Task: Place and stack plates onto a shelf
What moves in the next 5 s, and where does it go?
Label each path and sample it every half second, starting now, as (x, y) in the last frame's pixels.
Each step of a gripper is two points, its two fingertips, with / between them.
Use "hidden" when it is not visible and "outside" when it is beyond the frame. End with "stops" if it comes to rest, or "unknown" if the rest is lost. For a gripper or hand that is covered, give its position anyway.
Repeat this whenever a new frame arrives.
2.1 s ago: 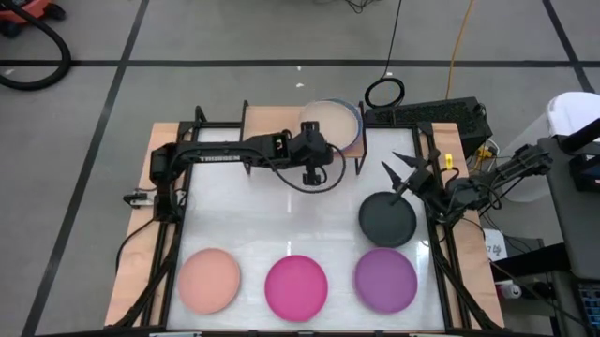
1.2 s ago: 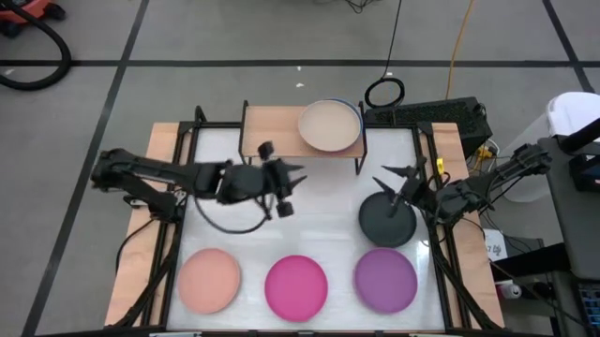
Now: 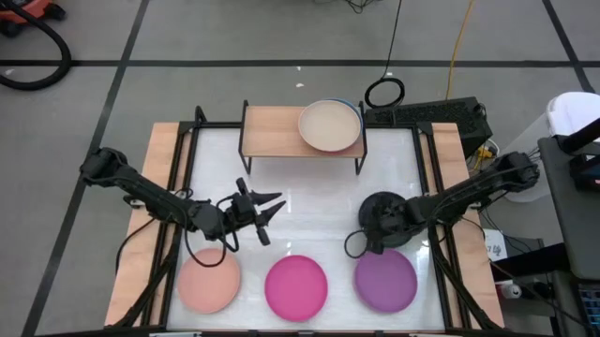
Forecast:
dark green plate: (386, 219) (383, 215) (382, 216) (365, 217) (343, 214) (306, 193) (276, 159) (270, 128) (272, 118) (271, 122) (271, 124)
robot's left gripper: (283, 194)/(286, 201) (283, 194)/(286, 201) (283, 194)/(286, 201) (283, 195)/(286, 202) (280, 193)/(283, 200) (267, 203)/(269, 211) (236, 166)/(240, 173) (235, 160)/(238, 167) stops
robot's right gripper: (362, 230)/(364, 221) (362, 232)/(364, 223) (358, 232)/(361, 223) (360, 229)/(361, 227) (346, 241)/(346, 240) (310, 221)/(310, 221) (282, 191)/(282, 191) (270, 150)/(270, 150) (271, 146)/(271, 145) (272, 150)/(272, 147) (272, 158)/(272, 148)

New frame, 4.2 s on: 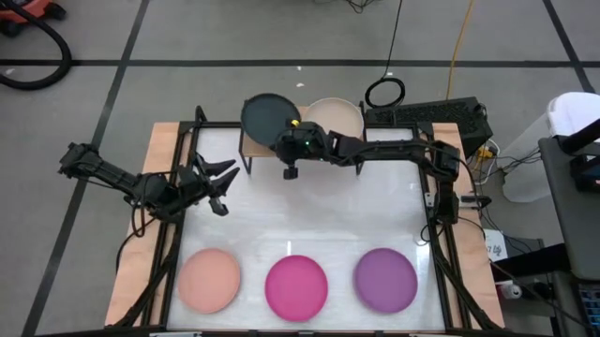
peach plate: (208, 281) (208, 281) (208, 281) (208, 281) (208, 281) (208, 281) (215, 281) (219, 281) (224, 272) (249, 237) (268, 168)
magenta plate: (296, 288) (296, 288) (296, 288) (296, 288) (296, 288) (296, 288) (296, 288) (296, 288) (299, 288) (310, 288) (315, 288)
robot's left gripper: (236, 161)/(240, 168) (236, 161)/(239, 167) (237, 162)/(240, 168) (256, 188)/(259, 195) (274, 217)/(276, 224) (239, 247)/(240, 254) (222, 249)/(222, 256) (224, 248)/(224, 254) (225, 251)/(225, 252) (241, 225)/(241, 225) (246, 133)/(246, 133)
robot's right gripper: (270, 147)/(270, 146) (273, 153)/(273, 147) (274, 160)/(273, 149) (317, 193)/(314, 181) (342, 231)/(338, 220) (347, 244)/(343, 234) (347, 247)/(343, 236) (344, 247)/(340, 237) (345, 247)/(341, 237) (347, 247)/(343, 237) (342, 248)/(338, 238)

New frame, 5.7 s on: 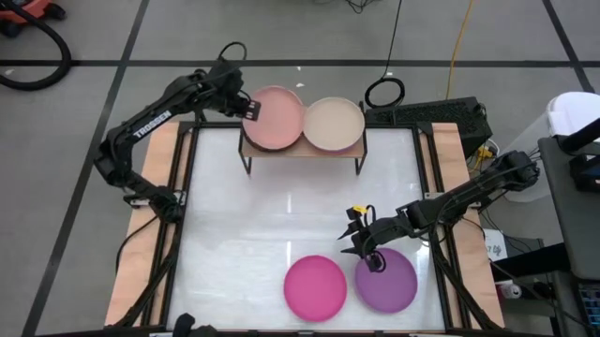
purple plate: (385, 280) (385, 280) (385, 280) (385, 280) (385, 280) (385, 280) (385, 280) (371, 270) (329, 218) (294, 152) (285, 136)
robot's left gripper: (246, 110)/(248, 110) (242, 105)/(249, 108) (234, 109)/(240, 115) (258, 156)/(261, 163) (271, 196)/(272, 204) stops
robot's right gripper: (340, 251)/(336, 240) (340, 251)/(337, 240) (342, 250)/(338, 239) (357, 245)/(353, 234) (374, 256)/(371, 246) (377, 252)/(376, 243) (378, 252)/(376, 244) (375, 248)/(375, 248) (334, 192)/(334, 192) (304, 112)/(304, 112) (295, 96)/(296, 95)

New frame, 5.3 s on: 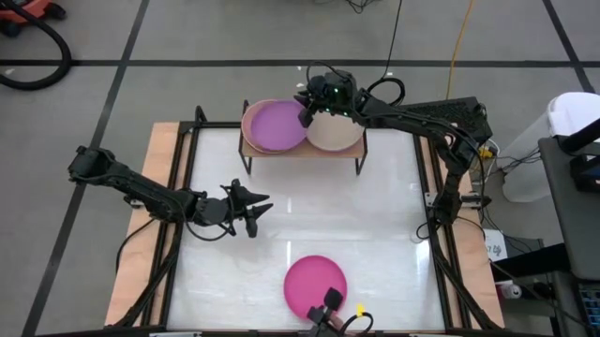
robot's left gripper: (270, 197)/(273, 205) (270, 194)/(274, 201) (272, 191)/(275, 198) (272, 183)/(276, 190) (273, 185)/(276, 192) (273, 185)/(276, 192) (273, 185)/(276, 192) (273, 184)/(276, 191) (290, 215)/(292, 223) (299, 258)/(300, 265) (298, 259)/(302, 265)
robot's right gripper: (295, 96)/(298, 93) (306, 104)/(309, 97) (322, 126)/(324, 119) (311, 127)/(313, 120) (308, 126)/(310, 119) (312, 122)/(314, 114) (310, 127)/(312, 120) (302, 127)/(304, 121) (327, 133)/(328, 126) (359, 153)/(361, 144) (364, 160)/(366, 152)

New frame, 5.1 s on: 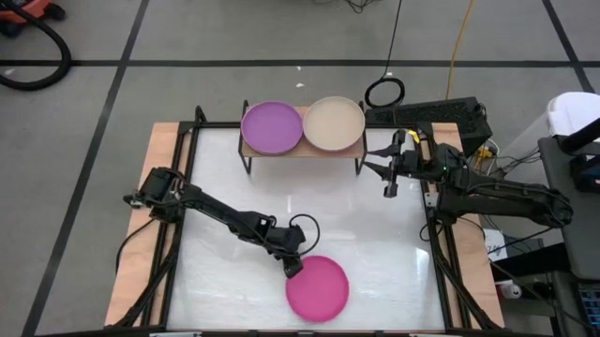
magenta plate: (317, 288) (307, 263) (277, 132) (274, 127) stops
robot's left gripper: (298, 259)/(301, 265) (297, 234)/(297, 234) (251, 112)/(251, 112) (248, 99)/(249, 99) (244, 96)/(251, 101) (226, 117)/(231, 125) (220, 146)/(222, 150) (219, 159)/(220, 162) (231, 167)/(232, 171) (233, 171)/(234, 175) (233, 174)/(233, 174)
robot's right gripper: (364, 160)/(366, 152) (364, 160)/(366, 152) (366, 167)/(366, 158) (368, 167)/(368, 159) (366, 169)/(366, 160) (380, 162)/(381, 154) (389, 168)/(390, 160) (386, 169)/(387, 163) (378, 170)/(381, 163) (379, 167)/(382, 161) (379, 166)/(379, 166)

